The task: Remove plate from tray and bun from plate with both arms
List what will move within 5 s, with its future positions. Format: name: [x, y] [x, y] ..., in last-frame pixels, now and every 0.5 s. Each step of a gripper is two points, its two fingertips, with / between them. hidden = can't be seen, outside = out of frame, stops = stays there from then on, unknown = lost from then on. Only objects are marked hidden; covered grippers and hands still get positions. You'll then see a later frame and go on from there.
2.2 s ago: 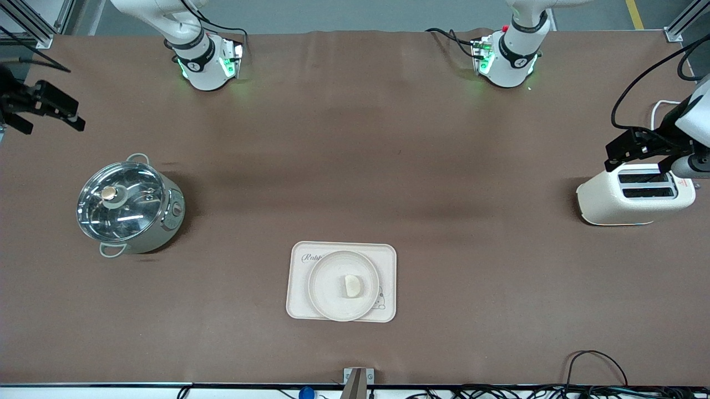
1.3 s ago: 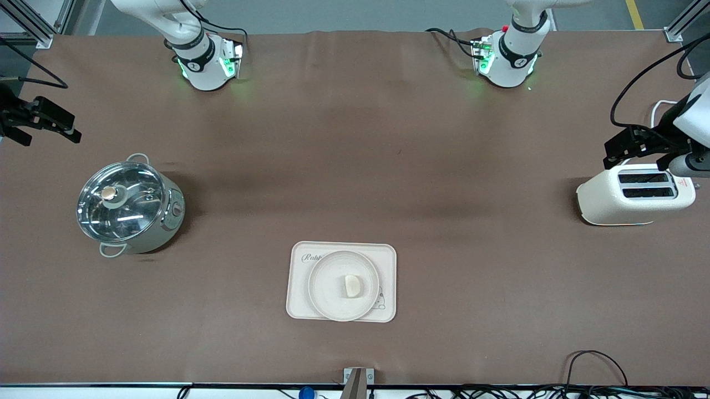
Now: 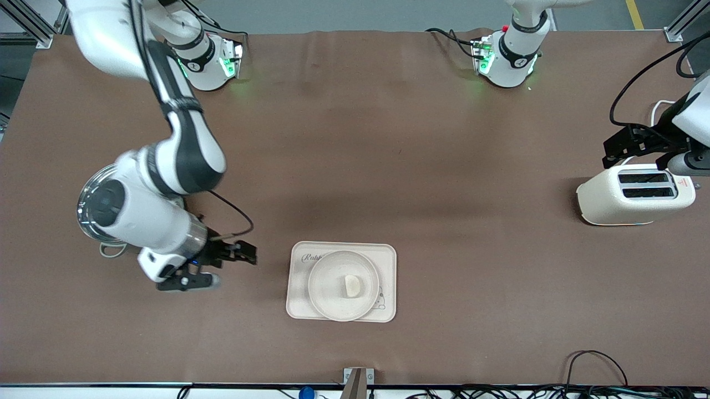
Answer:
round cream plate: [344, 286] [344, 286] [344, 286] [344, 286] [344, 286] [344, 286] [342, 287] [345, 273] [351, 252] [373, 211] [365, 192]
small white bun: [353, 286] [353, 286] [353, 286] [353, 286] [353, 286] [353, 286] [353, 284] [354, 272] [358, 255] [382, 213] [375, 194]
robot's right gripper: [223, 265]/[255, 262] [279, 278]/[300, 277] [298, 282]/[315, 283] [302, 283]/[316, 284] [306, 283]/[314, 284] [308, 283]/[313, 283] [309, 283]/[311, 283] [304, 287]/[306, 287] [314, 254]/[316, 254] [345, 210]/[347, 210] [330, 198]/[332, 197]

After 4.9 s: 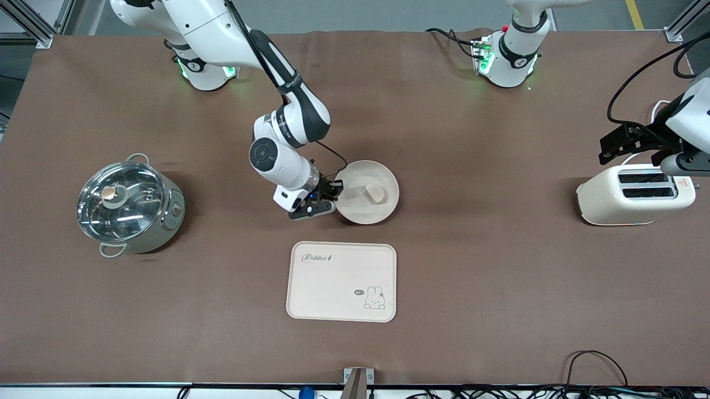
round cream plate: [366, 192] [357, 196] [357, 197] [356, 197] [356, 198] [353, 199] stops
small white bun: [376, 193] [366, 197] hidden hidden hidden hidden hidden hidden hidden [516, 233] [507, 232]
robot's left gripper: [603, 160]/[651, 162] [579, 160]/[624, 158] [441, 185]/[477, 175] [361, 203]/[390, 189] [347, 205]/[372, 192] [349, 202]/[371, 190] [358, 199]/[363, 196] [406, 207]/[409, 206] [493, 232]/[496, 232] [502, 233]/[523, 234] [506, 236]/[540, 238]
robot's right gripper: [333, 198]/[335, 198] [323, 201]/[327, 200] [304, 209]/[326, 205] [182, 221]/[215, 217] [124, 220]/[161, 219] [102, 210]/[142, 209] [53, 174]/[97, 171] [39, 146]/[83, 143] stops

